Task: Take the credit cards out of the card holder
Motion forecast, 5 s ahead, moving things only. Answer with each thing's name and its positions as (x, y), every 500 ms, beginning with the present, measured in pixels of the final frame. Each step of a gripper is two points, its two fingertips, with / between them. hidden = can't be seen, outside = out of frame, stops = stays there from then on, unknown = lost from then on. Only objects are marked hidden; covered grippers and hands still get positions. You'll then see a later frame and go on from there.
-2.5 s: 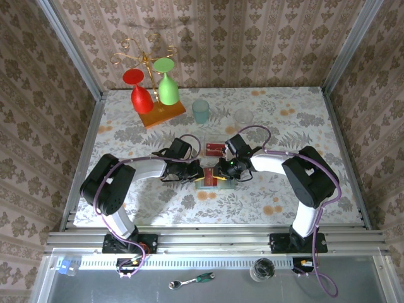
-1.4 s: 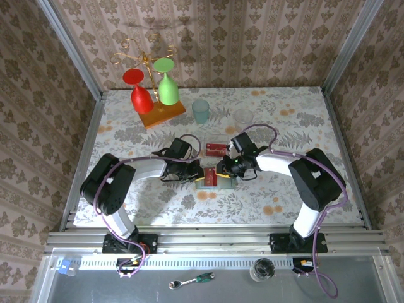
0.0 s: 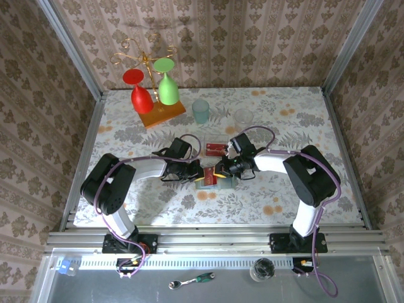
red credit card: (210, 176) (216, 175) (222, 173) (224, 153) (222, 142) (216, 142) (215, 144) (215, 147) stops
robot's left gripper: (203, 177)/(204, 177) (204, 177)/(204, 177) (204, 176)/(204, 176) (198, 171)/(198, 171) (191, 173)/(192, 173) (189, 173)/(189, 173) (188, 174)/(189, 174) (189, 174)/(189, 174) (192, 176)/(192, 176) (197, 176)/(197, 176) (197, 178)/(198, 178)
robot's right gripper: (214, 173)/(215, 174) (220, 171)/(220, 172) (225, 168)/(225, 168) (225, 150)/(225, 149) (223, 140)/(223, 139) (215, 137)/(215, 136) (215, 141)/(215, 140) (220, 145)/(220, 143) (217, 149)/(218, 147) (215, 160)/(218, 158) (211, 166)/(214, 166)

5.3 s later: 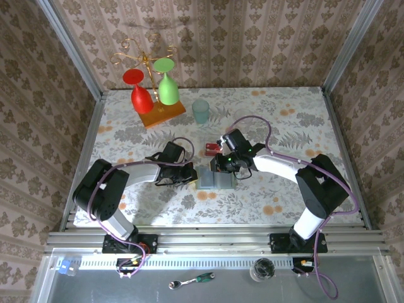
robot's left gripper: (197, 179)/(197, 178) (197, 179)/(197, 179) (197, 179)/(197, 179) (197, 179)/(197, 179) (197, 179)/(197, 179) (197, 179)/(197, 179) (197, 179)/(197, 179) (197, 176)/(198, 176) (202, 173)/(204, 172) (204, 175)/(207, 173) (206, 174)/(209, 173)
robot's right gripper: (211, 168)/(214, 169) (209, 170)/(212, 171) (206, 174)/(212, 175) (204, 174)/(210, 176) (204, 176)/(210, 177) (208, 176)/(214, 177) (210, 176)/(216, 177) (212, 176)/(217, 177) stops

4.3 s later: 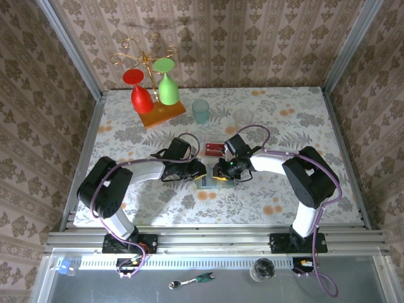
robot's left gripper: (203, 175)/(206, 173) (205, 175)/(208, 173) (207, 173)/(210, 171) (205, 175)/(209, 173) (207, 174)/(211, 172) (209, 172)/(211, 171) (212, 169)/(214, 168) (222, 170)/(227, 167) (223, 170)/(229, 167) (214, 166)/(218, 163) (202, 172)/(205, 170)
robot's right gripper: (214, 175)/(218, 177) (214, 176)/(218, 177) (214, 176)/(218, 177) (214, 175)/(218, 177) (214, 176)/(218, 177) (214, 172)/(217, 174) (223, 164)/(226, 165) (233, 160)/(237, 162) (236, 159)/(240, 162) (230, 166)/(234, 168) (217, 169)/(221, 170)

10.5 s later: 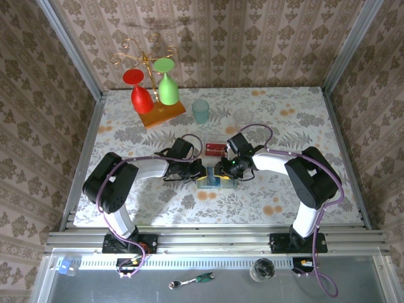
blue credit card: (213, 177) (213, 177) (213, 177) (213, 177) (213, 176) (217, 175) (222, 174) (224, 166) (227, 161) (223, 146) (217, 135)
robot's left gripper: (206, 176)/(206, 175) (206, 176)/(206, 175) (206, 176)/(206, 176) (206, 176)/(206, 175) (206, 176)/(206, 175) (206, 176)/(206, 175) (206, 176)/(206, 175) (206, 175)/(206, 175) (203, 172)/(204, 172) (193, 175)/(193, 175) (185, 178)/(185, 178)
robot's right gripper: (215, 174)/(221, 176) (215, 174)/(220, 175) (216, 171)/(221, 173) (215, 174)/(220, 176) (216, 174)/(218, 175) (220, 171)/(222, 172) (225, 170)/(226, 170) (228, 163)/(228, 163) (229, 158)/(229, 158) (224, 142)/(225, 142) (216, 128)/(216, 127)

